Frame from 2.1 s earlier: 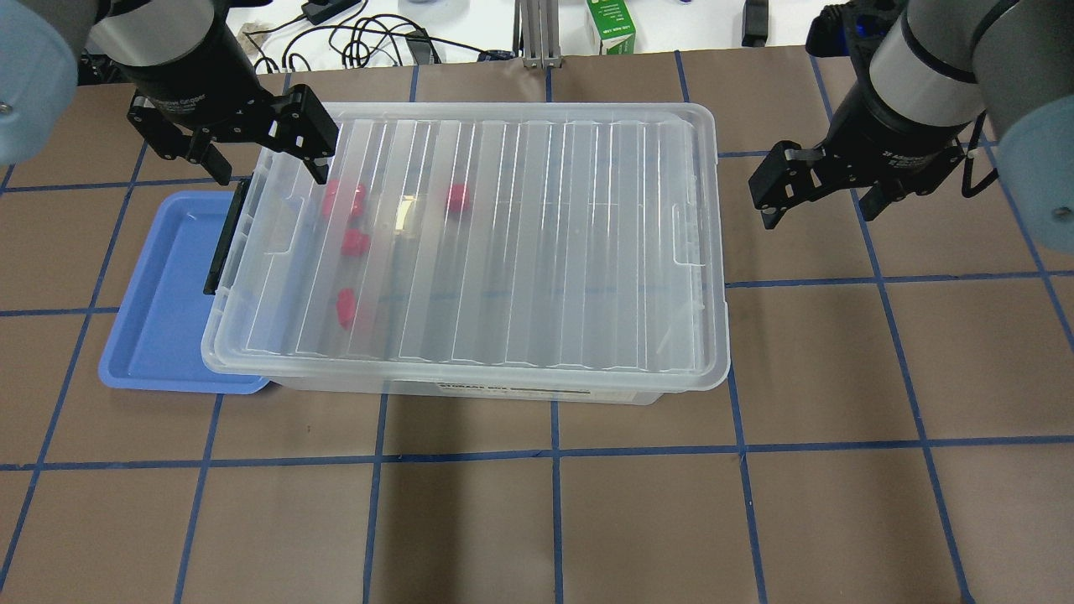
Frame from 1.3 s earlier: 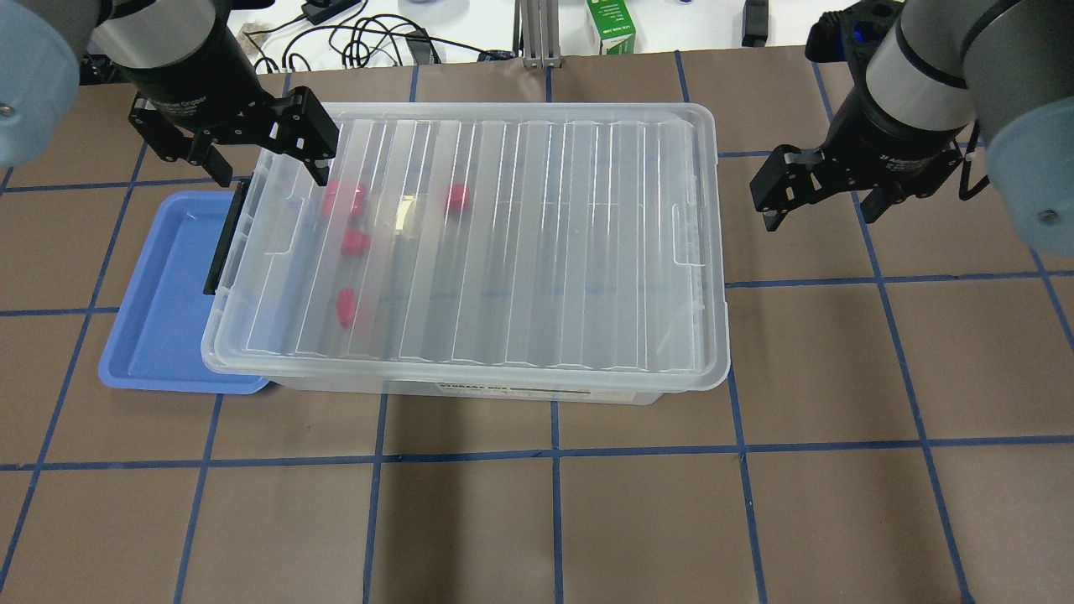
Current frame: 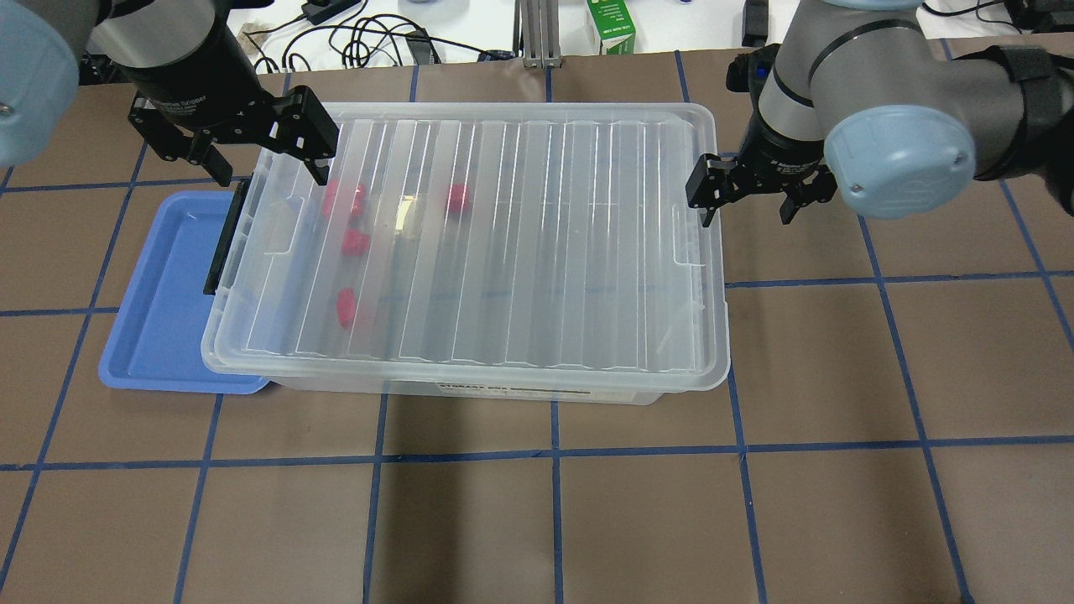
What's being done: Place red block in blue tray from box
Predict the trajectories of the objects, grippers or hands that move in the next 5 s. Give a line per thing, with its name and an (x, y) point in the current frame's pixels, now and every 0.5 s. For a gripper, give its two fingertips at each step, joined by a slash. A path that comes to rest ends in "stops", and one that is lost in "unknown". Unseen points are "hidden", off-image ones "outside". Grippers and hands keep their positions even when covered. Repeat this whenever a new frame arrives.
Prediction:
clear plastic box lid: (477, 240) (478, 240) (497, 240) (523, 239) (550, 239) (576, 238) (603, 238) (629, 238) (650, 238) stops
robot's right gripper: (711, 216)/(785, 213) (710, 227)/(782, 223) (730, 228)/(803, 219) (749, 222)/(822, 213) (773, 219)/(846, 208) (808, 214)/(881, 200) (832, 214)/(904, 198) (853, 214)/(925, 193) (884, 213)/(955, 191) (894, 191)/(969, 170) (904, 156)/(991, 143)

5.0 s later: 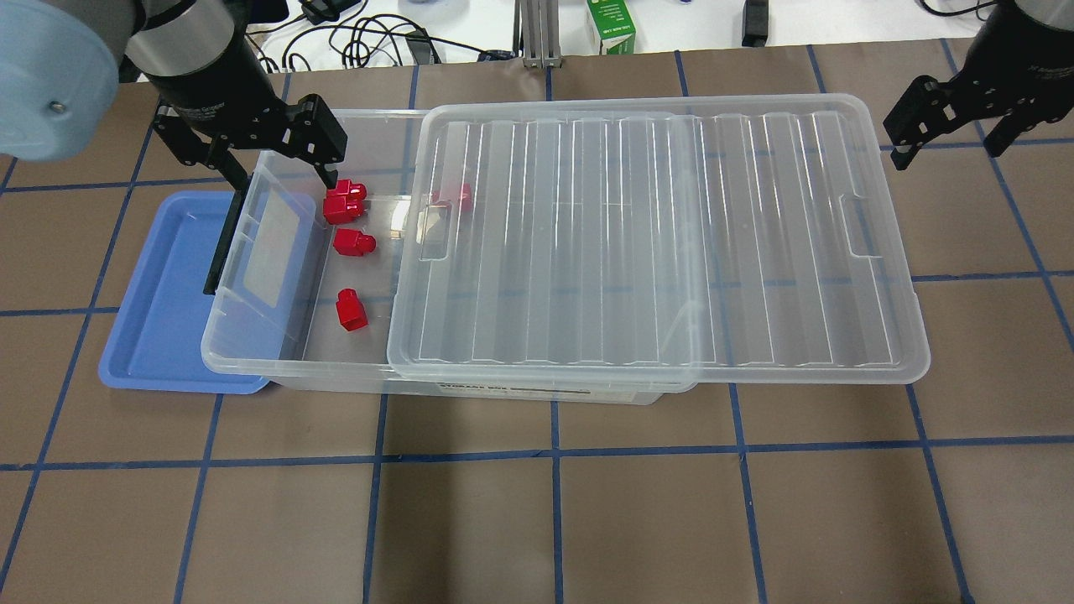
red block: (351, 309) (351, 309) (351, 309) (351, 309) (351, 309) (351, 309) (351, 309) (351, 309) (351, 309) (348, 301) (340, 282)
robot's left gripper: (247, 184)/(330, 182) (272, 207)/(348, 204) (298, 231)/(367, 225) (299, 258)/(365, 249) (307, 279)/(371, 268) (317, 292)/(379, 282) (323, 304)/(383, 294) (326, 314)/(385, 304) (331, 318)/(385, 307) (349, 316)/(371, 312) (341, 296)/(363, 292)
robot's right gripper: (904, 156)/(991, 143) (900, 166)/(990, 155) (872, 166)/(962, 155) (827, 175)/(917, 166) (839, 176)/(929, 165) (857, 181)/(947, 173) (854, 198)/(942, 190) stops

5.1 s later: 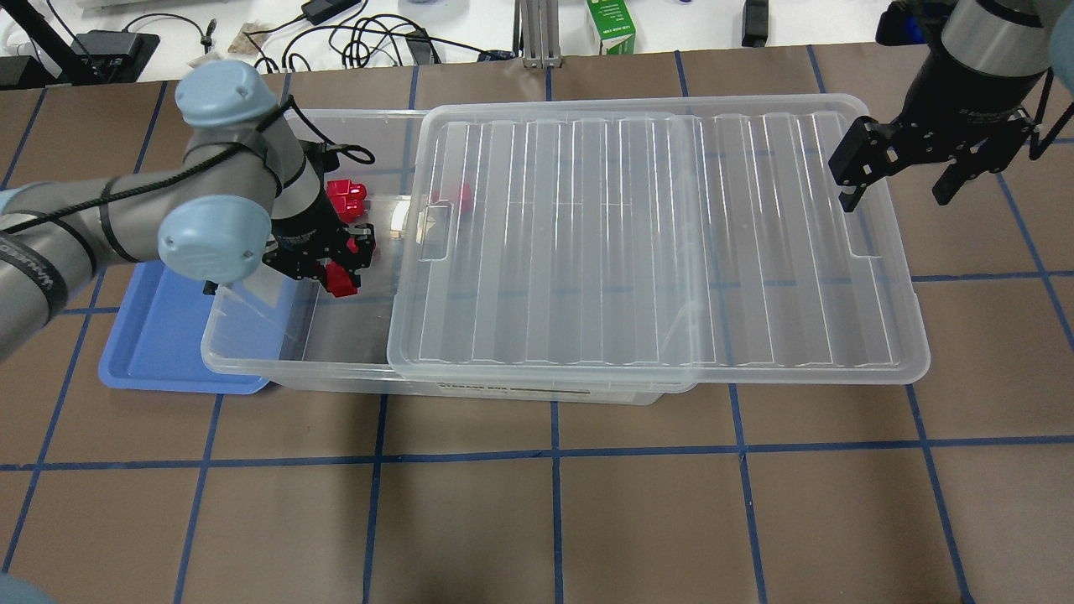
clear plastic box lid: (651, 238) (651, 238) (651, 238) (651, 238) (651, 238) (651, 238) (651, 238) (624, 238) (580, 238) (537, 238) (502, 240)
red block: (337, 277) (271, 243) (205, 212) (165, 233) (182, 258) (191, 266) (200, 274) stops
robot's left gripper: (333, 286)/(357, 281) (286, 235)/(313, 231) (204, 221)/(231, 220) (159, 236)/(182, 238) (182, 263)/(201, 265) (196, 282)/(215, 284) (170, 271)/(216, 275) (138, 243)/(191, 246) (153, 210)/(216, 212) (204, 194)/(281, 195) (242, 195)/(327, 193)
robot's right gripper: (851, 199)/(939, 192) (854, 198)/(942, 190) (881, 182)/(967, 175) (913, 191)/(994, 188) (913, 215)/(992, 210) (920, 232)/(999, 228) (909, 238)/(986, 235) (879, 229)/(955, 223) (838, 225)/(913, 218) (787, 230)/(862, 223) (753, 235)/(827, 229)

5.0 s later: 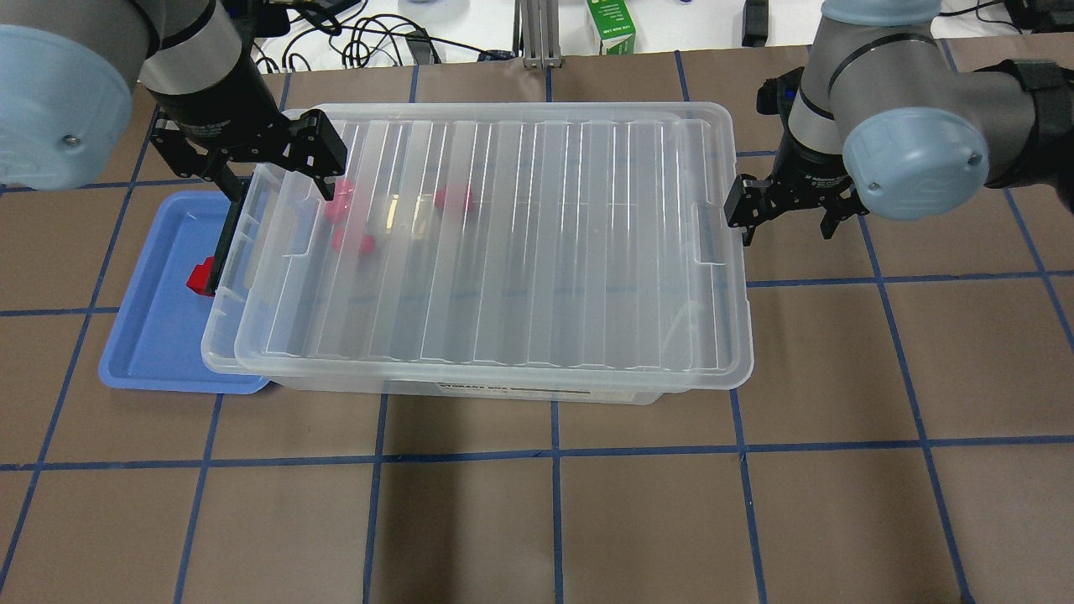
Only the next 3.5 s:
clear plastic box lid: (502, 240) (491, 240) (480, 240) stops
robot's right gripper: (753, 235)/(827, 229) (734, 239)/(808, 232) (727, 220)/(802, 216) (744, 187)/(831, 186) (765, 178)/(859, 176) (770, 179)/(866, 177) stops

